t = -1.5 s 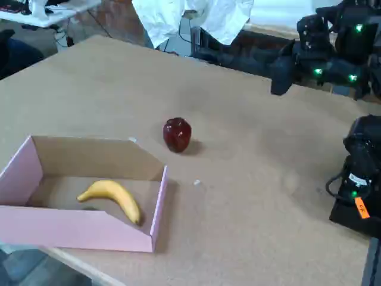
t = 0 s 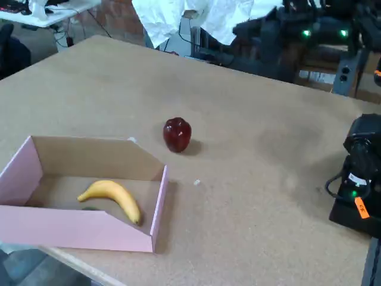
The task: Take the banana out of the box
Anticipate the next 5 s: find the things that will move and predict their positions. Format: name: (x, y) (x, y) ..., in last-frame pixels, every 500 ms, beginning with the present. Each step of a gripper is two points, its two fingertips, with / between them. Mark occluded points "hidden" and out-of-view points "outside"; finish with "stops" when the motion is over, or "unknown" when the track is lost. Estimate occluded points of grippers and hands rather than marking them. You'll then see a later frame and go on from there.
gripper: (232, 32)/(236, 29) (181, 46)/(184, 41) (137, 70)/(141, 58) (119, 108)/(125, 98) (120, 107)/(126, 97) (123, 123)/(128, 110) (124, 167)/(129, 152) (116, 180)/(123, 166) (117, 183)/(128, 169) (114, 202)/(128, 187) (120, 199)/(135, 182)

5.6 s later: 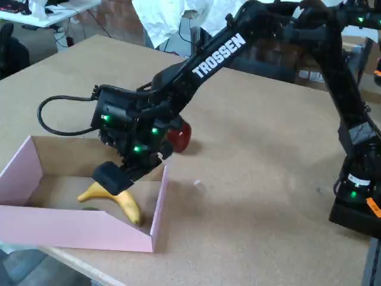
yellow banana: (114, 197) (112, 197) (111, 198) (103, 179) (94, 155) (85, 131) (119, 102) (164, 72) (209, 73) (234, 119) (231, 143)
gripper: (115, 194)/(135, 179) (113, 210)/(132, 195) (114, 215)/(133, 201) (114, 211)/(127, 202) (106, 190)/(119, 182) (97, 153)/(109, 144) (106, 104)/(116, 92) (171, 83)/(181, 69) (219, 80)/(233, 68) (237, 131)/(251, 123) (236, 158)/(251, 152)

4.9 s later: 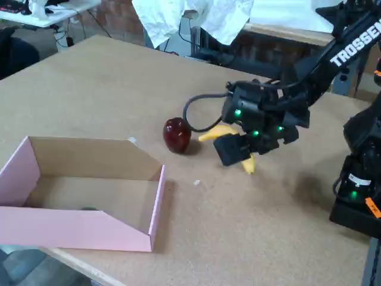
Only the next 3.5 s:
yellow banana: (231, 142) (232, 150) (227, 154) (234, 174) (233, 179) stops
gripper: (235, 154)/(249, 149) (236, 163)/(249, 157) (231, 167)/(245, 161) (229, 168)/(245, 159) (223, 163)/(240, 153) (216, 159)/(234, 149) stops

